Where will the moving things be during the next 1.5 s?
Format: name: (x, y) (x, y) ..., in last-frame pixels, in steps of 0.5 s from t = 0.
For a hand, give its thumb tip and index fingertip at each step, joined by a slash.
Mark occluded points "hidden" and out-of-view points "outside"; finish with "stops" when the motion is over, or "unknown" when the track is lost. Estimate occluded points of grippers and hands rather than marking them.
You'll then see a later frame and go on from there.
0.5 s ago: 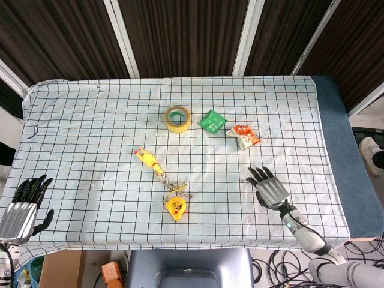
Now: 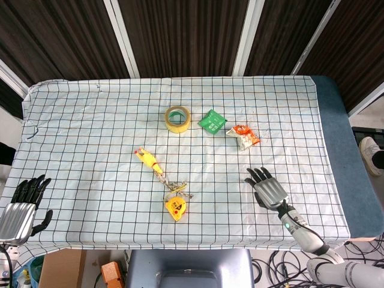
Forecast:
right robot hand: (256, 193)/(245, 179) (259, 193)/(248, 179) (271, 193)/(262, 178) (313, 208)/(308, 181)

